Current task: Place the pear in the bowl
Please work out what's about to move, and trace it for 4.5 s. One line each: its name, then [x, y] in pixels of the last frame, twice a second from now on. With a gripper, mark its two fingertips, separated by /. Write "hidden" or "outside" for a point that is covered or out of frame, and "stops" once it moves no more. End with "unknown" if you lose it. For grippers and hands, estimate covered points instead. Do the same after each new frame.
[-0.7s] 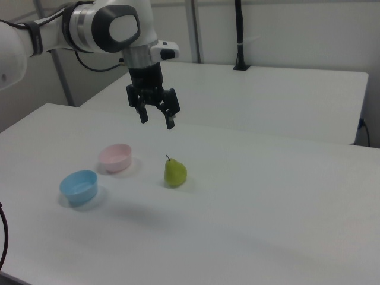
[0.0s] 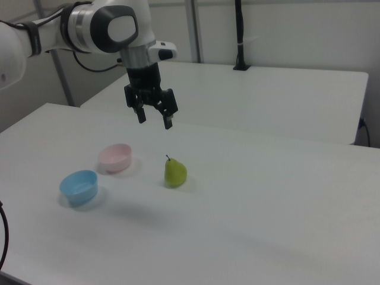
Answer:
green pear: [175, 173] [175, 173] [175, 173] [176, 169] [178, 158] [150, 153] [121, 148] [113, 148] [114, 151] [115, 153]
gripper: [169, 127]/[145, 122] [166, 136]/[142, 132] [181, 164]/[159, 160] [186, 175]/[166, 173] [188, 163]/[172, 162] [158, 134]/[143, 132] [120, 142]/[106, 140] [120, 157]/[107, 155] [123, 138]/[105, 134] [148, 126]/[127, 120]

